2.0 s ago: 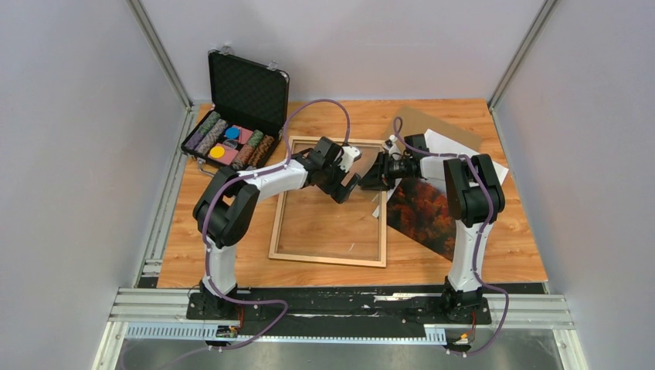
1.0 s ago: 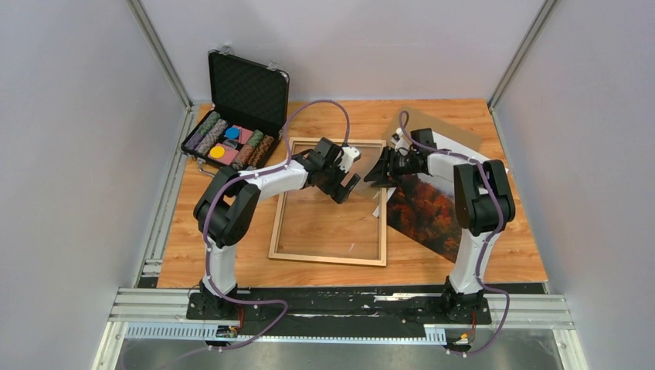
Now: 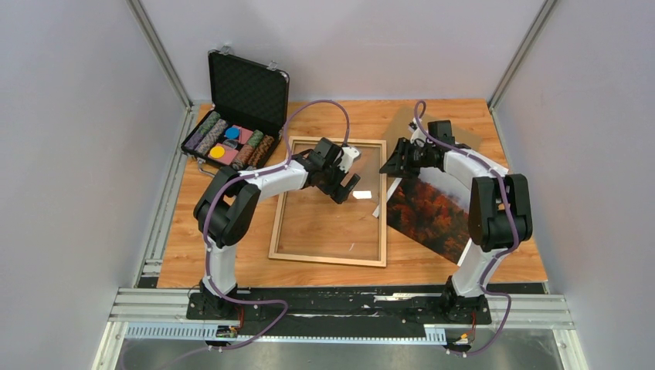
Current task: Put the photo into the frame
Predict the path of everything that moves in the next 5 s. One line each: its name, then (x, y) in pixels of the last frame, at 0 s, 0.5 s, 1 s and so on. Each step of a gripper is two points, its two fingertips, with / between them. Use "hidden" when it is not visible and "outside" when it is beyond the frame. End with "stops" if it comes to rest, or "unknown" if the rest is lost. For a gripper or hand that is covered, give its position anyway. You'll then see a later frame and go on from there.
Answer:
robot's left gripper: (328, 183)/(346, 199) (318, 162)/(338, 180) (270, 170)/(293, 184) (257, 176)/(280, 190) (291, 152)/(312, 166) (362, 153)/(379, 169) (390, 175)/(407, 188) (392, 179)/(409, 190) (395, 184)/(412, 194) (397, 190)/(414, 198) (402, 200)/(417, 207)
robot's right gripper: (381, 171)/(388, 174) (382, 175)/(390, 178) (371, 186)/(377, 187) (367, 186)/(374, 189) (385, 172)/(406, 170) (446, 187)/(471, 193) (464, 204)/(486, 214) (467, 217)/(488, 229) (466, 215)/(485, 227) (470, 209)/(484, 223) (466, 204)/(475, 217)

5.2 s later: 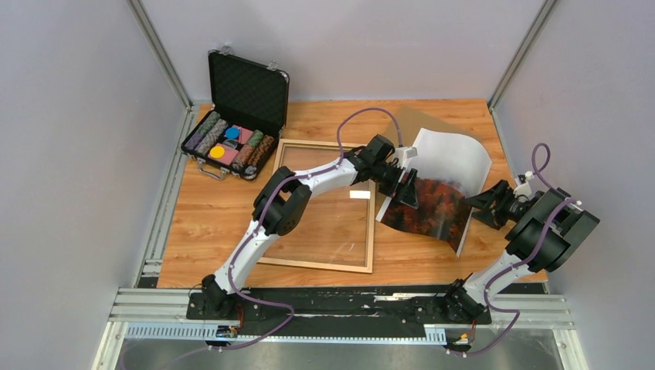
autumn forest photo: (437, 187) (437, 182) (435, 177) (432, 174) (428, 171) (426, 169) (425, 168) (424, 167) (430, 176) (436, 186) (436, 186)
robot's right gripper: (465, 200)/(472, 212) (467, 189)/(470, 199) (465, 186)/(465, 194) (465, 181)/(465, 186) (457, 181)/(457, 185) (456, 178)/(455, 182) (453, 178)/(452, 182) (450, 173)/(449, 176) (443, 172)/(442, 176) (453, 190)/(457, 194) (467, 181)/(480, 188)

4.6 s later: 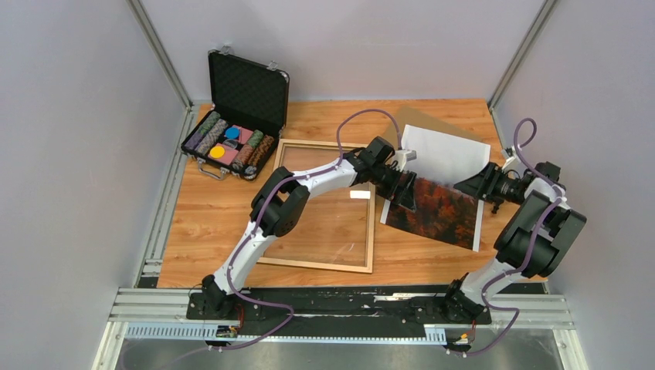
autumn forest photo: (436, 186) (436, 186) (436, 186) (436, 186) (435, 184) (437, 181) (438, 180) (440, 171) (440, 152) (408, 129) (379, 158)
robot's left gripper: (399, 203)/(415, 211) (399, 203)/(414, 211) (397, 203)/(413, 211) (397, 203)/(413, 211) (397, 203)/(413, 211) (397, 203)/(413, 211) (397, 203)/(413, 211) (394, 202)/(411, 210) (381, 177)/(400, 186) (356, 131)/(377, 133) (309, 151)/(326, 136)
robot's right gripper: (456, 185)/(463, 189) (470, 181)/(484, 188) (477, 181)/(492, 189) (480, 173)/(493, 182) (474, 165)/(483, 173) (468, 167)/(473, 175) (466, 171)/(469, 176) (463, 171)/(463, 171) (456, 140)/(457, 140) (401, 117)/(402, 117) (355, 157)/(356, 156)

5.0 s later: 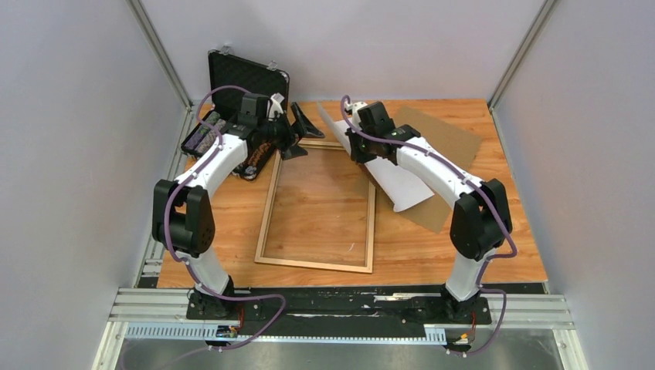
autumn forest photo: (377, 160) (368, 174) (368, 172) (365, 172) (363, 177) (335, 197) (318, 199) stops
robot's left gripper: (308, 152)/(324, 136) (310, 155)/(323, 136) (314, 164)/(326, 146) (322, 157)/(326, 150) (320, 157)/(320, 157) (302, 167)/(302, 167) (285, 168)/(285, 168) (288, 167)/(288, 167) stops
robot's right gripper: (353, 159)/(353, 158) (334, 170)/(335, 170) (330, 173)/(333, 172) (323, 176)/(334, 172) (331, 163)/(349, 156) (355, 166)/(374, 160) (356, 164)/(375, 158) stops

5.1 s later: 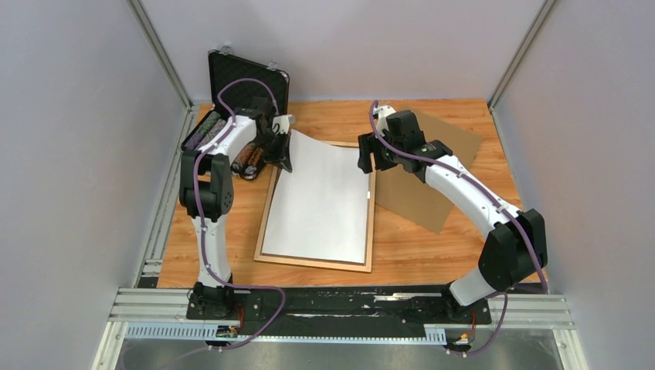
robot's left gripper: (292, 171)/(292, 171) (293, 171)/(293, 171) (282, 168)/(297, 169) (270, 159)/(294, 162) (292, 171)/(314, 181) (332, 150)/(351, 165) (369, 142)/(388, 153) (379, 134)/(398, 145) (382, 132)/(401, 143) (386, 135)/(405, 147) (385, 139)/(405, 147)
robot's right gripper: (360, 164)/(379, 158) (361, 166)/(380, 160) (361, 165)/(381, 160) (371, 160)/(392, 155) (407, 154)/(431, 155) (444, 165)/(467, 175) (457, 174)/(476, 187) (455, 175)/(472, 188) (452, 176)/(468, 189) (448, 175)/(462, 189) (445, 175)/(458, 189)

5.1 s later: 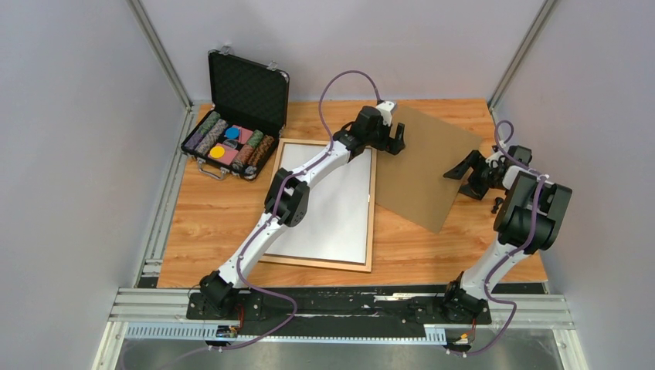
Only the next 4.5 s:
brown backing board: (422, 168) (418, 165) (417, 162) (416, 158) (415, 159) (412, 159) (411, 158) (411, 158) (415, 153) (425, 145)
robot's left gripper: (385, 139)/(405, 147) (385, 141)/(405, 147) (387, 143)/(406, 148) (389, 145)/(407, 150) (393, 149)/(411, 154) (400, 157)/(417, 163) (406, 164)/(422, 169) (406, 164)/(422, 169) (404, 161)/(422, 168) (398, 157)/(416, 166)
robot's right gripper: (445, 175)/(457, 189) (442, 173)/(450, 183) (449, 166)/(451, 170) (449, 162)/(451, 166) (448, 162)/(450, 168) (444, 163)/(444, 171) (440, 161)/(441, 171) (437, 161)/(438, 165) (443, 152)/(443, 152) (458, 138)/(459, 139)

